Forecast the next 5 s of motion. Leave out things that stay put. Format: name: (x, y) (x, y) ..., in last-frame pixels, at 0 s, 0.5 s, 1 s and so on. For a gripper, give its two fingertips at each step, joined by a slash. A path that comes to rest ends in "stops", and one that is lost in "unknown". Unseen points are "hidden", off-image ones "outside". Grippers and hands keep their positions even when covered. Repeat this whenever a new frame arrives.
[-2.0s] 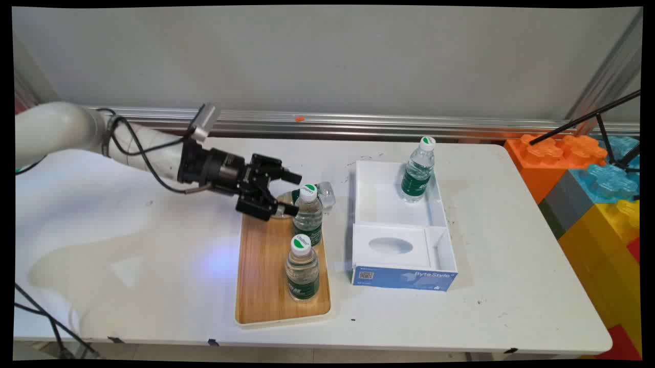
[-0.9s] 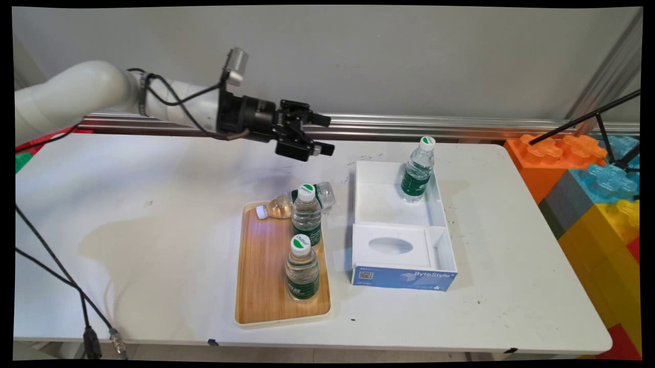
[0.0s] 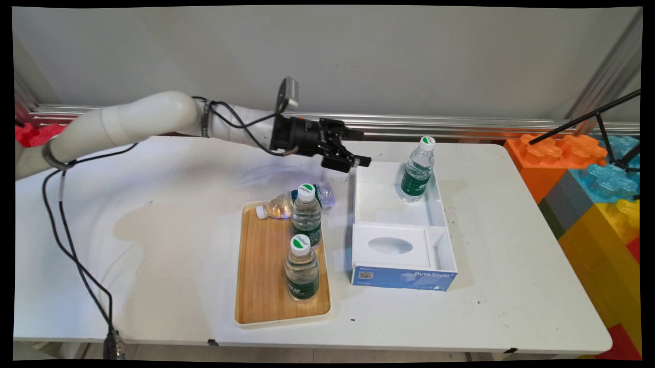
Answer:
black robot gripper: (363, 136)/(370, 163) (379, 140)/(387, 165) (393, 143)/(403, 167) (406, 146)/(416, 169) (413, 150)/(424, 172) (417, 153)/(427, 176) (420, 155)/(431, 177) (424, 155)/(435, 176) (426, 157)/(434, 172) (425, 156)/(432, 169) (423, 152)/(430, 165)

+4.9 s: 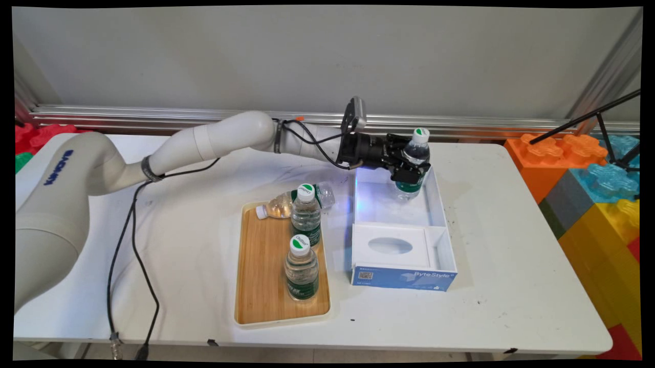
clear water bottle with green label: (412, 165) (411, 157) (404, 144) (394, 131) (376, 123) (348, 123) (317, 125) (291, 131) (274, 149) (259, 169) (244, 190)
black robot gripper: (423, 153)/(430, 167) (423, 144)/(430, 158) (415, 128)/(422, 144) (405, 113)/(411, 130) (388, 104)/(393, 123) (360, 105)/(365, 125) (330, 108)/(332, 129) (302, 113)/(304, 135) (286, 131)/(287, 153) (272, 153)/(272, 174) (258, 174)/(257, 195)

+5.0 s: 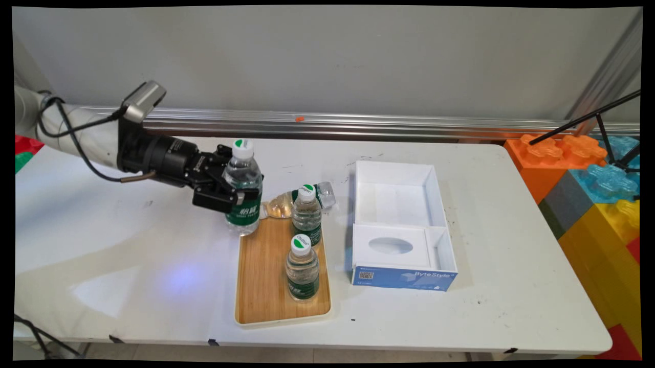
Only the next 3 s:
clear water bottle with green label: (244, 190) (244, 204) (247, 215) (254, 223) (258, 226) (261, 226) (264, 227)
black robot gripper: (258, 174)/(257, 195) (258, 190)/(256, 212) (261, 202)/(259, 225) (268, 210)/(266, 233) (273, 214)/(271, 237) (276, 214)/(274, 238) (280, 215)/(277, 239)

